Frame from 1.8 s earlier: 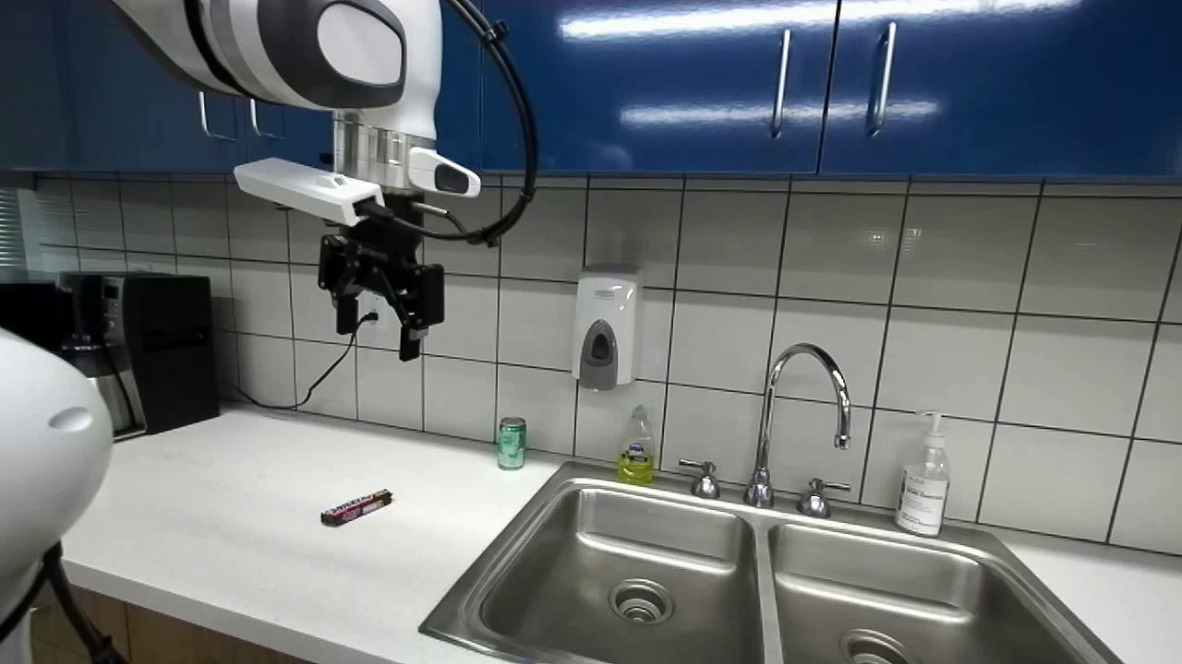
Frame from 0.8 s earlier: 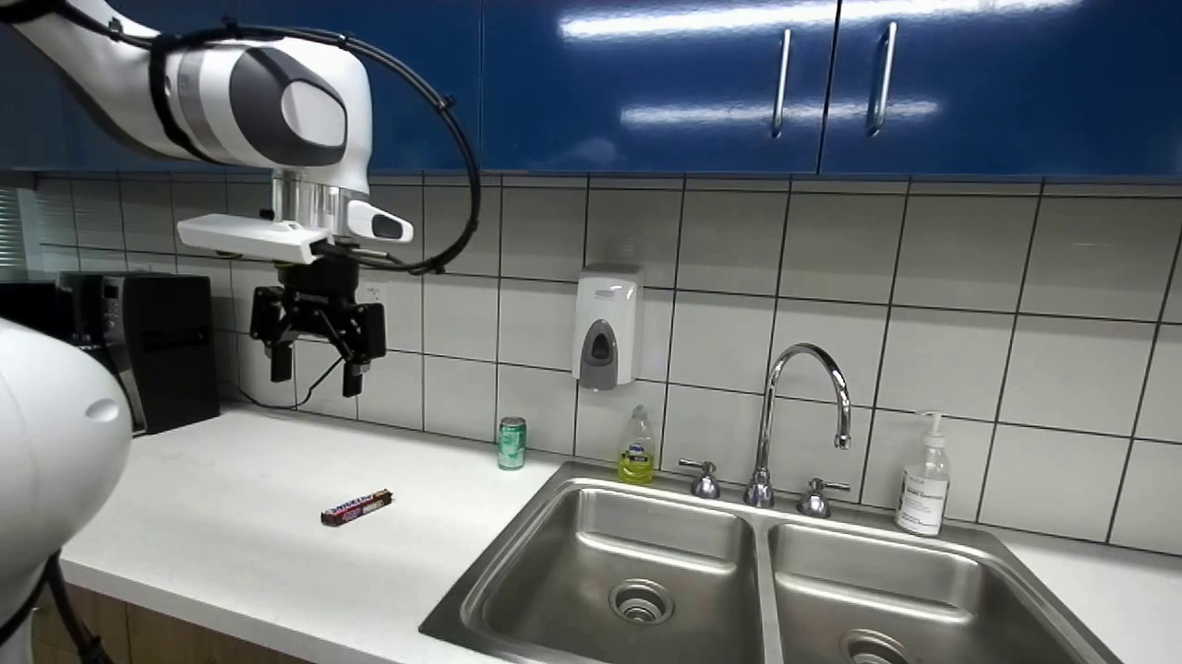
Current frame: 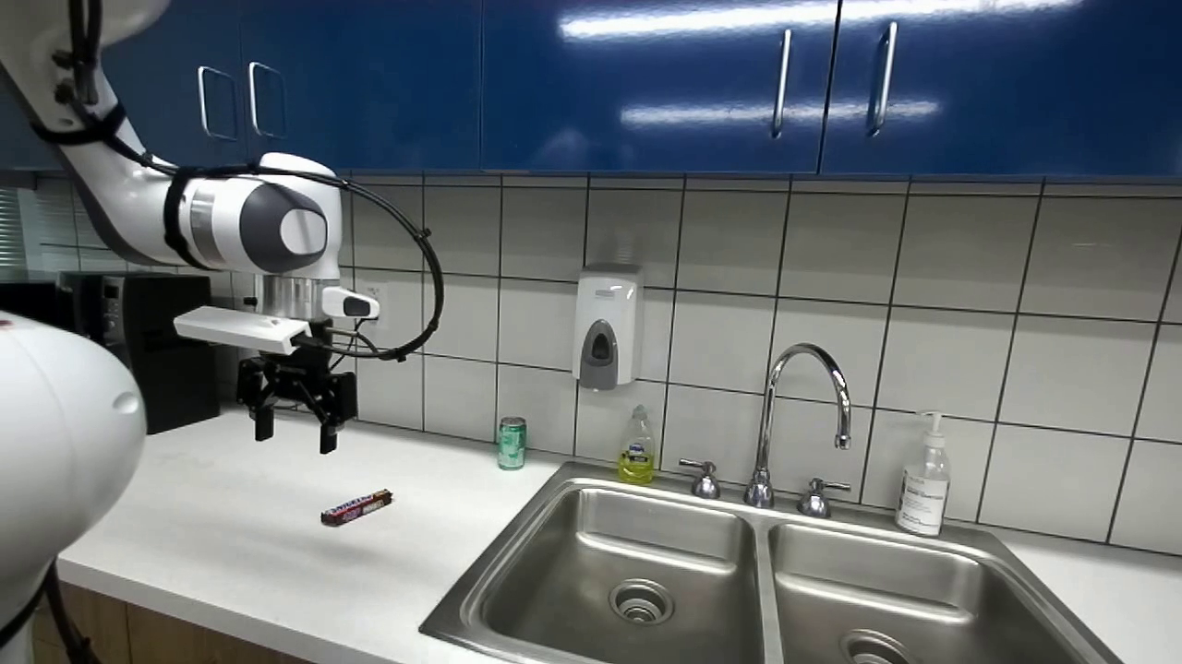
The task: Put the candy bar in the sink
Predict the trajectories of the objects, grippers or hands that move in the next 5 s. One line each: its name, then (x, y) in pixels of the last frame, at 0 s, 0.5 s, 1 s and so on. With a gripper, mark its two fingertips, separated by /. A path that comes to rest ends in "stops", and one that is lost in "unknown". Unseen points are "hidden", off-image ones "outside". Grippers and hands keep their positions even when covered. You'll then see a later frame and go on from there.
gripper: (328, 449)/(266, 439) (330, 468)/(273, 459) (333, 479)/(282, 468) (336, 492)/(292, 479) (364, 494)/(323, 482) (378, 500)/(339, 490) (385, 502)/(347, 492) (387, 507)/(349, 497) (386, 509)/(348, 499) (385, 512)/(347, 502) (381, 516)/(352, 508)

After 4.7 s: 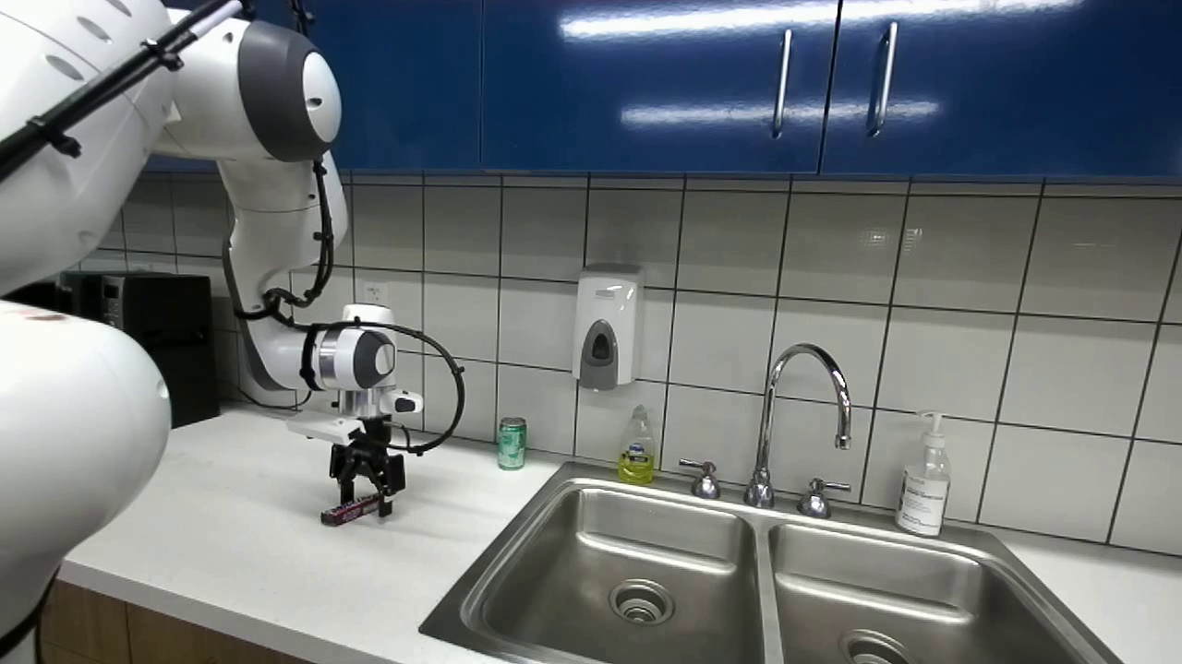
candy bar in dark wrapper: (356, 507) (360, 508) (364, 509) (382, 499) (409, 483) (436, 467) (489, 470) (555, 484) (595, 511) (600, 559) (595, 603)
gripper: (385, 513)/(347, 504) (378, 515)/(356, 510) (372, 513)/(363, 510) (377, 501)/(367, 498) (386, 466)/(377, 463) (429, 464)/(420, 461) (501, 467)/(493, 464) (569, 486)/(562, 480) (600, 518)/(593, 510) (604, 573)/(597, 564) (598, 617)/(590, 607)

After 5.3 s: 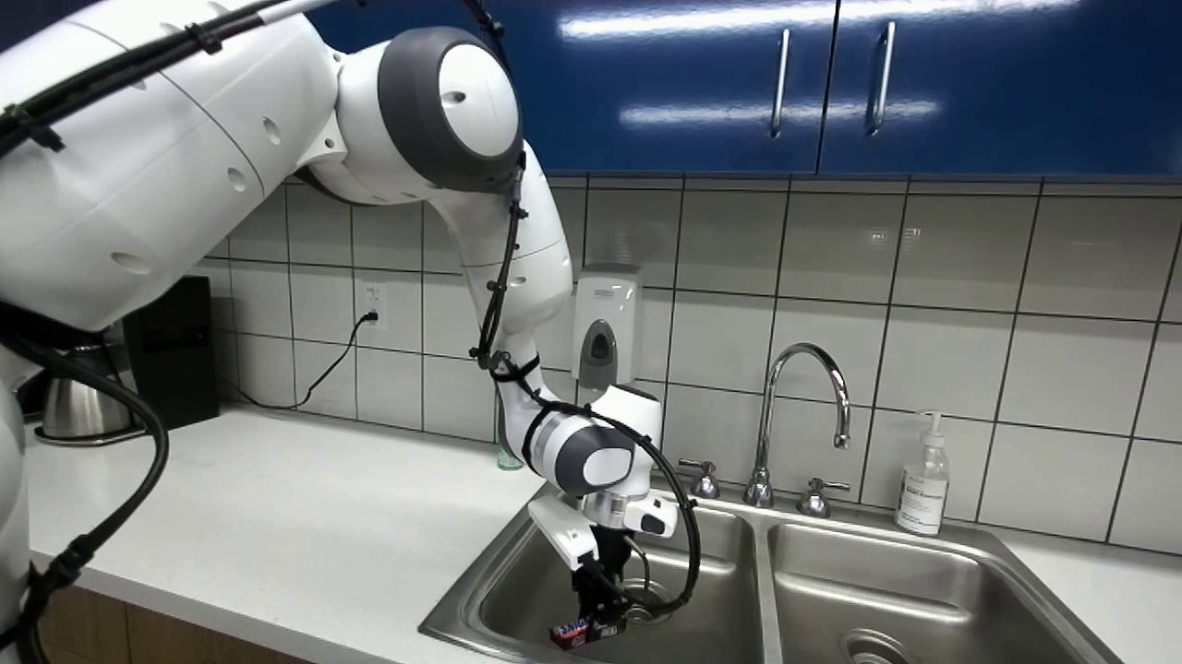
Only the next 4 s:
candy bar in dark wrapper: (589, 629) (587, 651) stops
gripper: (592, 641)/(584, 631) (589, 662)/(580, 652) (601, 662)/(578, 634) (617, 629)/(583, 593) (625, 575)/(589, 545) (618, 543)/(576, 520) (574, 538)/(522, 517) (544, 549)/(485, 527) (513, 561)/(447, 536)

